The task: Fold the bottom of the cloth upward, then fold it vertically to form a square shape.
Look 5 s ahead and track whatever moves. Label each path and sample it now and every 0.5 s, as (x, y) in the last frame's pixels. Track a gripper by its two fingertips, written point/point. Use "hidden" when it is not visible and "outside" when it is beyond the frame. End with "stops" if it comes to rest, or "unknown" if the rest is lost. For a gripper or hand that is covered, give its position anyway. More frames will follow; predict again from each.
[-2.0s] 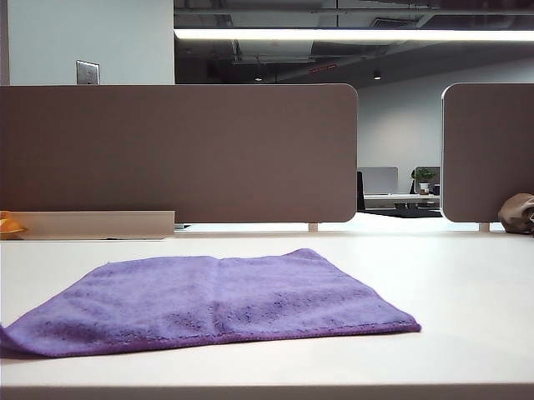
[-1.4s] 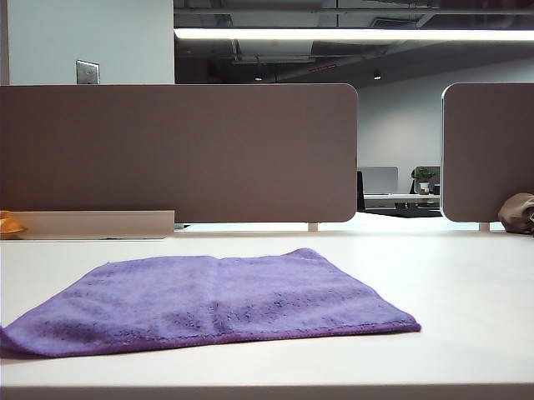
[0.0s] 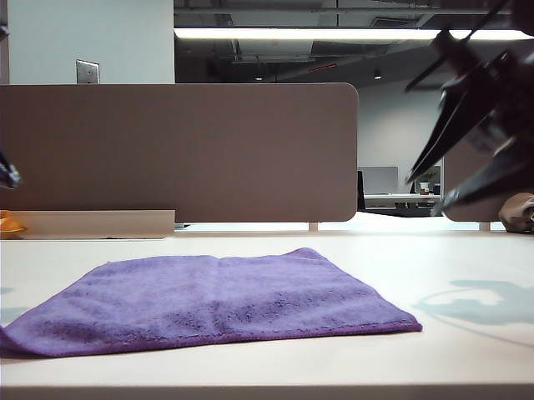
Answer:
purple cloth: (215, 298) (215, 298) (215, 298) (215, 298) (216, 299) (216, 299) (215, 299) (213, 298) (219, 303) (230, 310) (248, 328)
robot's left gripper: (20, 186)/(24, 182) (48, 249)/(68, 232) outside/(7, 291) outside/(22, 310) (19, 330)/(43, 310) (4, 342)/(54, 301) (9, 354)/(56, 315) (33, 341)/(48, 328) (48, 328)/(54, 323) (50, 324)/(56, 318) (56, 318)/(63, 312)
robot's right gripper: (410, 172)/(437, 199) (389, 231)/(423, 258) (415, 274)/(455, 301) (410, 281)/(449, 309) (386, 274)/(423, 303) (371, 268)/(418, 306) (366, 285)/(414, 325) (376, 298)/(386, 307) (388, 308)/(392, 312) (427, 295)/(431, 298) (492, 365)/(497, 369)

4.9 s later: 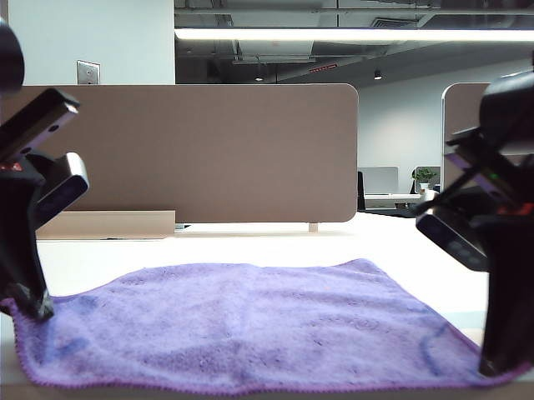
purple cloth: (244, 327) (255, 330) (254, 314) (247, 285) (242, 258) (249, 254) (252, 259) (253, 265) (251, 262) (238, 261) (246, 273)
robot's left gripper: (54, 319)/(61, 313) (85, 273)/(91, 267) (130, 229)/(135, 224) (133, 213)/(138, 208) (111, 191)/(115, 186) (154, 181)/(157, 177) (144, 212)/(147, 207) (157, 215)/(160, 211) (163, 202)/(165, 198) (167, 190)/(169, 186) (166, 195)/(183, 149)
robot's right gripper: (481, 364)/(486, 368) (458, 317)/(463, 321) (391, 262)/(395, 266) (347, 207)/(349, 212) (325, 166)/(327, 170) (353, 184)/(355, 188) (361, 197)/(364, 200) (361, 203)/(363, 206) (367, 200)/(369, 205) (368, 199)/(374, 212) (357, 178)/(366, 201)

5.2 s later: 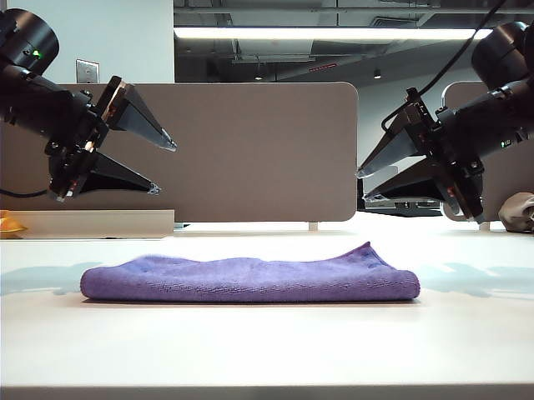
purple cloth: (252, 279) (252, 279) (252, 279) (252, 279) (252, 279) (252, 279) (252, 279) (250, 278) (240, 278) (227, 274) (212, 269)
robot's left gripper: (167, 191)/(183, 146) (180, 160)/(181, 155) (143, 205)/(146, 201) (98, 234)/(102, 231) (98, 247)/(110, 239) (95, 266)/(109, 257) (108, 269)/(123, 258) (103, 290)/(120, 280) (108, 260)/(124, 252) (121, 224)/(125, 221) (86, 164)/(90, 161)
robot's right gripper: (357, 177)/(365, 201) (356, 181)/(357, 184) (381, 217)/(383, 220) (409, 254)/(442, 284) (396, 243)/(435, 280) (370, 241)/(407, 277) (378, 250)/(403, 274) (389, 262)/(397, 268) (378, 256)/(381, 259) (295, 199)/(297, 202) (212, 209)/(214, 212)

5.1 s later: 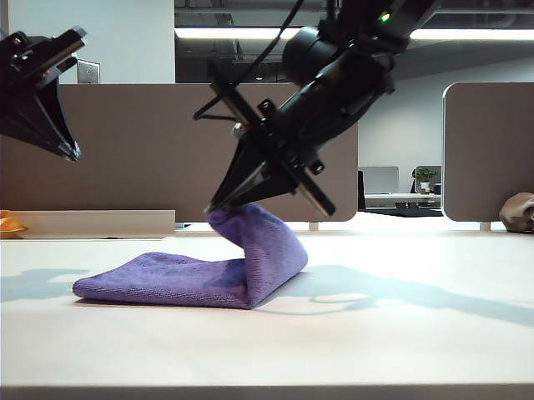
purple cloth: (210, 268) (180, 266) (157, 266) (151, 266) (147, 271) (145, 278) stops
robot's left gripper: (86, 159)/(89, 157) (78, 147)/(82, 144) (74, 116)/(77, 114) (67, 88)/(71, 85) (64, 87)/(68, 84) (62, 82)/(65, 79) (58, 69)/(62, 67) (51, 61)/(55, 57) (39, 35)/(42, 31) outside outside
robot's right gripper: (204, 213)/(207, 216) (138, 208)/(141, 211) (88, 205)/(91, 209) (77, 208)/(79, 211) (42, 177)/(71, 222) (51, 180)/(82, 222) (83, 191)/(117, 225) (112, 243)/(154, 270) (126, 203)/(156, 223) (183, 136)/(186, 137) outside

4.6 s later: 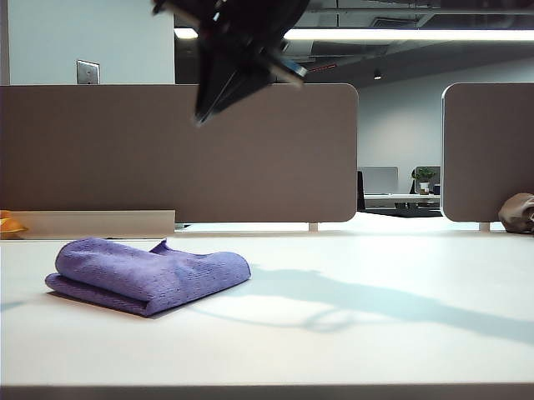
robot's right gripper: (194, 120)/(197, 121) outside outside outside outside outside outside outside outside (515, 17)/(517, 19) outside

